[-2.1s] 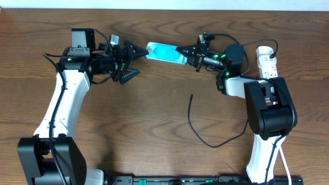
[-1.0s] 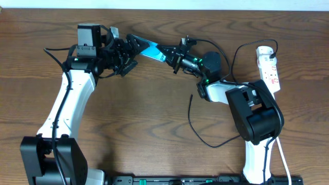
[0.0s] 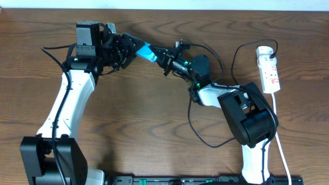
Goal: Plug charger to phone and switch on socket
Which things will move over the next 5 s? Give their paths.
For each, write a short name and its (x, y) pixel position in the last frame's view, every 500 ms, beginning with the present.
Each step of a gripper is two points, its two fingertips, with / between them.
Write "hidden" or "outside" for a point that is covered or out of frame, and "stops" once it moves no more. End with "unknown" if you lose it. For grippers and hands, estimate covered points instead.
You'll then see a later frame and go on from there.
blue-screen Galaxy phone: (140, 48) (137, 45) (135, 42) (132, 41) (130, 40) (130, 40) (130, 39) (130, 39) (131, 39) (127, 39) (118, 38)
robot's left gripper: (137, 52)/(143, 43) (135, 49)/(142, 39) (134, 43)/(140, 35) (134, 42)/(139, 35) (135, 40)/(137, 36) (136, 38)/(136, 37) (136, 38)/(136, 37) (136, 38)/(136, 37) (136, 38)/(136, 37) (133, 37)/(133, 37) (121, 37)/(121, 36)
robot's right gripper: (150, 48)/(150, 48) (147, 47)/(147, 47) (147, 45)/(147, 45) (143, 45)/(143, 45) (143, 44)/(143, 44) (143, 44)/(143, 44) (143, 44)/(143, 44) (143, 44)/(143, 44) (140, 45)/(137, 50) (139, 41)/(132, 58) (150, 41)/(149, 56)

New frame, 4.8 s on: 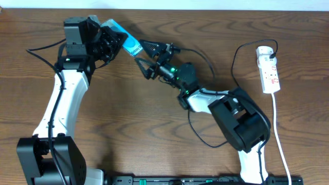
blue-screen Galaxy phone: (122, 38) (113, 39) (114, 40) (116, 43) (123, 47) (127, 50) (128, 52) stops
robot's left gripper: (125, 36)/(125, 36) (115, 37)/(115, 36) (118, 38)/(119, 38) (120, 41)/(120, 40) (130, 46)/(131, 46) (132, 50)/(132, 49) stops
robot's right gripper: (142, 42)/(138, 58) (165, 44)/(167, 56) (171, 54)/(177, 66) (193, 60)/(212, 71) (194, 86)/(216, 92) (190, 91)/(211, 98) (184, 98)/(203, 104) (184, 96)/(202, 102) (185, 100)/(201, 106) (185, 98)/(199, 103) (186, 97)/(198, 102)

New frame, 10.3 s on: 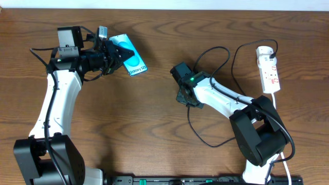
blue-screen Galaxy phone: (128, 55) (128, 55) (128, 55) (128, 55) (129, 50) (130, 43) (134, 35) (137, 29) (138, 30) (135, 29) (131, 27)
black charger cable: (233, 96) (232, 96) (231, 94) (230, 91) (226, 87) (221, 84) (218, 81) (215, 79) (214, 78) stops
robot's left gripper: (132, 54)/(133, 53) (132, 54)/(133, 53) (132, 54)/(133, 53) (132, 54)/(133, 53) (132, 54)/(133, 53) (134, 41)/(135, 40) (140, 29)/(140, 29) (140, 24)/(141, 24) (142, 28)/(143, 28) (135, 26)/(135, 25) (135, 25)/(135, 25)
robot's right gripper: (190, 100)/(191, 101) (190, 100)/(190, 100) (190, 101)/(190, 101) (184, 85)/(184, 85) (172, 85)/(172, 85) (171, 86)/(171, 86) (167, 70)/(167, 70) (162, 66)/(162, 66) (161, 64)/(161, 64) (158, 62)/(158, 62) (156, 62)/(156, 62)

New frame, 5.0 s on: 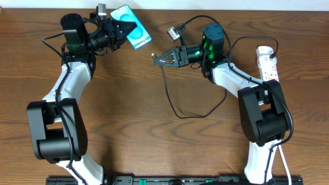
blue-screen Galaxy phone: (131, 27) (134, 25) (137, 25) (137, 23) (137, 23) (138, 24) (138, 24) (138, 24) stops
robot's left gripper: (135, 25)/(135, 25) (140, 23)/(140, 23) (141, 24)/(141, 23) (142, 21)/(142, 21) stops
robot's right gripper: (156, 62)/(156, 62) (155, 55)/(155, 55) (155, 55)/(155, 55) (155, 54)/(155, 54) (155, 53)/(155, 53) (154, 52)/(154, 52) (154, 52)/(154, 52) stops

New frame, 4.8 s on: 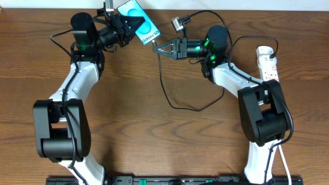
blue-screen Galaxy phone: (139, 22) (139, 21) (140, 22) (141, 24) (142, 26) (143, 27) (143, 27) (145, 29) (145, 30) (142, 31) (142, 31)
robot's left gripper: (144, 20)/(144, 20) (144, 19)/(144, 18) (145, 20)/(145, 20) (146, 22)/(146, 22) (147, 24)/(147, 24) (148, 25)/(148, 25) (148, 26)/(148, 25) (151, 29)/(151, 29) (149, 28)/(149, 28) (146, 30)/(146, 29) (146, 30)/(146, 29)
robot's right gripper: (154, 50)/(154, 50) (154, 50)/(154, 50) (154, 52)/(154, 52) (155, 55)/(155, 55) (155, 56)/(155, 56) (156, 57)/(156, 57) (156, 57)/(156, 57) (155, 52)/(155, 54) (156, 51)/(155, 54) (171, 45)/(171, 50) (192, 46)/(196, 59)

